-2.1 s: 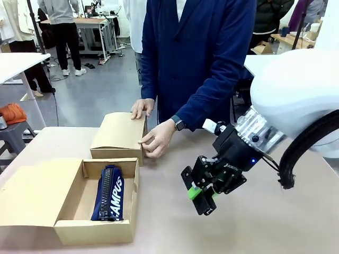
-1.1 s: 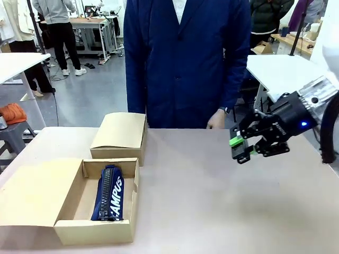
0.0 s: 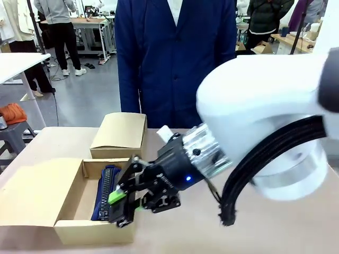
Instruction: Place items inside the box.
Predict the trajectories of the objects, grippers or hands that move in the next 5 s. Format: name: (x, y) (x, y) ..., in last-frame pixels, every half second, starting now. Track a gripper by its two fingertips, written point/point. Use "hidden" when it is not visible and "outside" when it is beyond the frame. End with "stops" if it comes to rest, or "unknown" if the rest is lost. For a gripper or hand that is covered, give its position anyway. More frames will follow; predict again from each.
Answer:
black stapler: (122, 207) (118, 187) (116, 185) (117, 188) (118, 190) (119, 193) (121, 195) (122, 197) (123, 199) (125, 201) (126, 204)
robot's right gripper: (125, 213)/(111, 202) (124, 195)/(110, 186) (119, 185)/(104, 179) (123, 190)/(106, 184) (128, 188)/(102, 178) (131, 186)/(99, 173) (158, 170)/(133, 148) (179, 167)/(162, 139) (179, 167)/(162, 139) (184, 167)/(169, 138) (227, 160)/(222, 127)

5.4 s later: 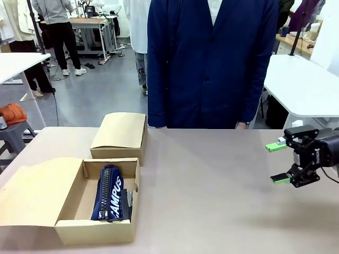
robot's left gripper: outside outside outside outside (9, 134)/(15, 115) (9, 134)/(16, 115) (9, 135)/(16, 115) (8, 144)/(15, 123) (1, 161)/(12, 139) outside outside/(3, 174)

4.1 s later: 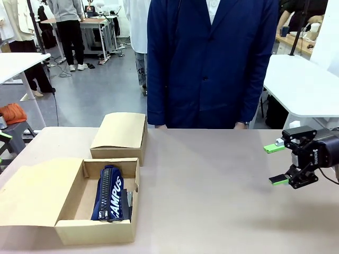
cardboard box with hinged lid: (73, 199) (73, 199) (73, 199) (73, 199) (72, 196) (73, 190) (85, 190) (99, 195) stops
robot's left gripper: outside/(9, 142) outside outside/(5, 176) (7, 196)/(18, 177) (12, 181)/(22, 161) (3, 176)/(18, 151) (31, 153)/(47, 129) (87, 168)/(100, 146) (106, 190)/(116, 169) (103, 181)/(112, 161) (37, 155)/(55, 142)

